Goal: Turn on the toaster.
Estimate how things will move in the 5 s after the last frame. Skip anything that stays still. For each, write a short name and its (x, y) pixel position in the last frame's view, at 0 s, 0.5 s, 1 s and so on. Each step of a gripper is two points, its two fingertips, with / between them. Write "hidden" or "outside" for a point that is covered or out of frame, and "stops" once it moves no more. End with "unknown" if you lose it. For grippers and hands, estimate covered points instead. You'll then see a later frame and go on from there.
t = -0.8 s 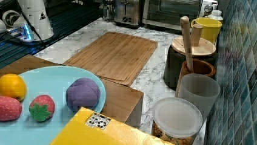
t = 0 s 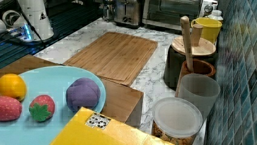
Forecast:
toaster lever: (125, 3) (125, 3) (125, 3) (125, 3) (125, 3) (125, 3) (125, 4) (125, 5) (124, 6) (124, 12) (124, 13)
black robot gripper: outside outside outside outside outside outside outside outside (123, 5)/(126, 5) (122, 11)/(126, 11) (122, 11)/(126, 11)

